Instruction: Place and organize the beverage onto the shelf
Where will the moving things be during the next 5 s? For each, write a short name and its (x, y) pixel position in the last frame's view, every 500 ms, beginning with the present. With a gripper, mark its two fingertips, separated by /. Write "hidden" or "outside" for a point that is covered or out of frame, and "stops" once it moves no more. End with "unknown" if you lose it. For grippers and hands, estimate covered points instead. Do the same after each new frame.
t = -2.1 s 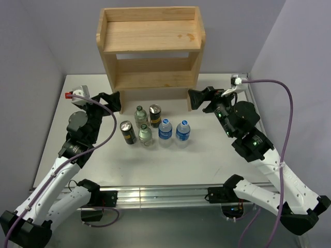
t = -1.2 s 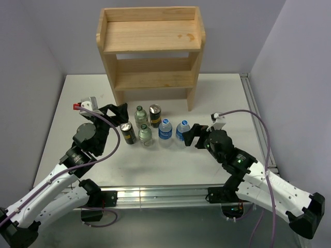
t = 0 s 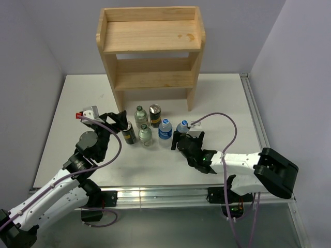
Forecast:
blue-labeled plastic bottle: (183, 134) (182, 134) (184, 133) (187, 130) (184, 111) (175, 80) (179, 44) (185, 26) (190, 18) (194, 16) (190, 15)
robot's right gripper: (174, 138)/(191, 139) (174, 136)/(190, 137) (176, 137)/(188, 138) (181, 139)/(191, 140) (179, 120)/(191, 120) (168, 89)/(182, 86) (174, 57)/(189, 55) (179, 35)/(195, 34) (180, 33)/(194, 33) (182, 32)/(196, 33) (179, 30)/(195, 31)

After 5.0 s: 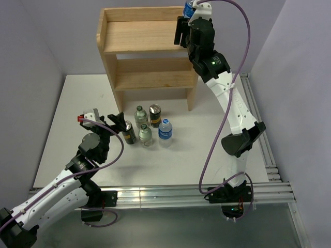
robot's right gripper: (179, 30)/(195, 31) (176, 27)/(195, 28) (174, 32)/(193, 33) (176, 38)/(196, 40) (183, 48)/(203, 51) (170, 112)/(189, 111) (164, 139)/(181, 137) (156, 141)/(172, 139) (157, 137)/(174, 136) (157, 135)/(173, 134) (161, 135)/(171, 134)

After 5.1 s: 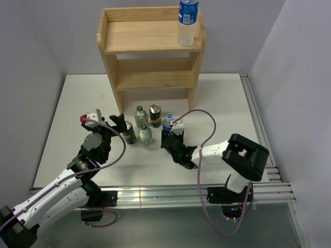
blue-labeled plastic bottle: (168, 129) (171, 92) (167, 59) (162, 33) (167, 21) (168, 20) (170, 19) (168, 19) (167, 18) stops
robot's right gripper: (163, 136)/(173, 135) (165, 109)/(178, 107) (146, 66)/(161, 62) (158, 46)/(173, 43) (162, 33)/(176, 31) (162, 33)/(175, 32) (162, 31)/(175, 31) (159, 30)/(175, 30) (158, 29)/(175, 29) (158, 28)/(175, 28) (157, 30)/(174, 30)

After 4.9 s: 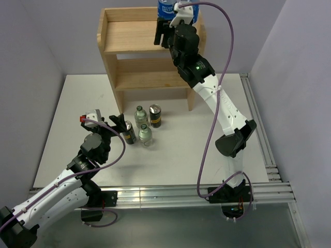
robot's left gripper: (104, 117)/(122, 114) (104, 117)/(122, 114) (104, 117)/(122, 114) (106, 119)/(125, 115) (110, 123)/(127, 118) (113, 132)/(129, 126) (113, 132)/(129, 127) (116, 134)/(133, 130) (119, 136)/(136, 132) stops
robot's right gripper: (157, 29)/(174, 29) (156, 39)/(173, 38) (161, 43)/(178, 43) (164, 75)/(180, 74) (168, 117)/(182, 116) (178, 121)/(192, 121) (178, 124)/(192, 123) (179, 125)/(193, 125) stops

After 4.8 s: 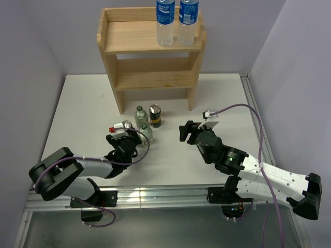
black and yellow can: (128, 132) (128, 132) (128, 131) (128, 131) (128, 128) (128, 117) (129, 91) (130, 78) (126, 72) (123, 70) (123, 70)
robot's left gripper: (120, 135)/(135, 130) (121, 134)/(136, 130) (123, 132)/(136, 129) (124, 131)/(135, 129) (123, 132)/(134, 129) (126, 118)/(137, 117) (128, 90)/(141, 90) (128, 78)/(140, 78) (120, 74)/(133, 73) (119, 72)/(131, 71) (117, 72)/(131, 69)
robot's right gripper: (180, 126)/(194, 126) (180, 128)/(194, 127) (182, 127)/(196, 127) (183, 126)/(197, 127) (183, 126)/(197, 127) (182, 127)/(196, 127) (184, 128)/(198, 128) (185, 129)/(199, 129) stops

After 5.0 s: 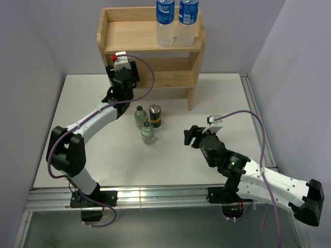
black and yellow can: (155, 116) (155, 116) (155, 116) (155, 116) (155, 116) (155, 116) (155, 115) (156, 114) (157, 112) (155, 103) (144, 85)
robot's left gripper: (117, 71)/(132, 69) (115, 73)/(133, 69) (108, 80)/(128, 75) (104, 92)/(124, 87) (104, 95)/(124, 90) (105, 96)/(125, 91) (105, 96)/(125, 91) (105, 96)/(125, 91) (105, 96)/(125, 92) (103, 97)/(123, 92) (87, 100)/(106, 90)
robot's right gripper: (185, 130)/(198, 131) (183, 131)/(196, 131) (170, 130)/(184, 128) (152, 119)/(168, 116) (151, 117)/(166, 114) (150, 116)/(165, 113) (149, 117)/(164, 115) (150, 116)/(161, 115) (154, 119)/(165, 118) (149, 104)/(160, 102) (137, 85)/(150, 82)

